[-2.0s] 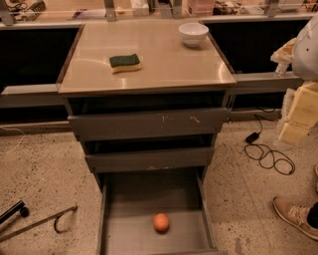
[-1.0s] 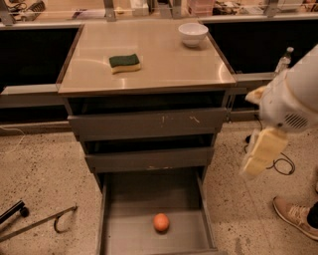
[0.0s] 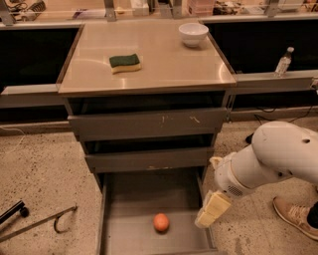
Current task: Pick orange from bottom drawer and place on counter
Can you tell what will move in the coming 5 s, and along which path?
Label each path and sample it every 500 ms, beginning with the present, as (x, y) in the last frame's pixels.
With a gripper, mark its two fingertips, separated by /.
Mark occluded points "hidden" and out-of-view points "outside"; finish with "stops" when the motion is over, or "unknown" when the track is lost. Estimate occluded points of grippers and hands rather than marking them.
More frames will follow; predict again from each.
robot gripper with yellow fingers: (200, 225)/(211, 160) (189, 232)/(202, 175) (179, 240)/(194, 190) (169, 244)/(187, 200) (163, 241)/(182, 202) (157, 237)/(177, 203) (151, 234)/(172, 206) (149, 234)/(170, 206) (148, 234)/(170, 208) (147, 235)/(169, 209) (146, 237)/(169, 211)

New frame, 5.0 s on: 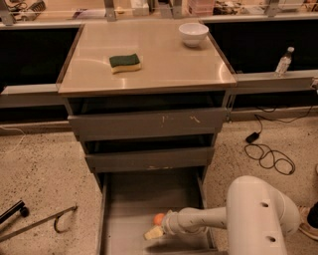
orange: (161, 222) (161, 222) (161, 222) (159, 223) (156, 224) (158, 215) (168, 185) (170, 168) (169, 170) (173, 169) (182, 162)
robot gripper with yellow fingers: (146, 237)/(169, 211) (144, 237)/(167, 212) (142, 238)/(165, 212) (144, 235)/(162, 215) (146, 233)/(158, 218) (151, 221)/(158, 210) (160, 190)/(167, 179) (162, 173)/(169, 163) (161, 175)/(169, 164) (165, 174)/(173, 162) (172, 168)/(182, 154)

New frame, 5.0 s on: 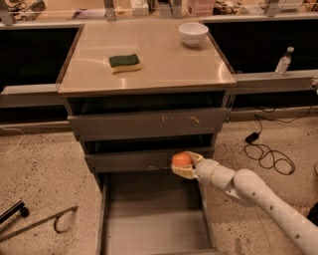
orange: (182, 162) (189, 147) (188, 141) (191, 102) (193, 60) (198, 55) (194, 48) (182, 50) (171, 52) (178, 55) (185, 58)
robot gripper with yellow fingers: (172, 168)/(182, 154) (179, 153)/(188, 139) (178, 147)/(187, 133) (179, 109)/(189, 95) (182, 68)/(193, 52) (187, 62)/(198, 47) (182, 56)/(194, 40) (172, 59)/(181, 43) (162, 62)/(169, 45) (170, 65)/(176, 48) (177, 69)/(183, 51)

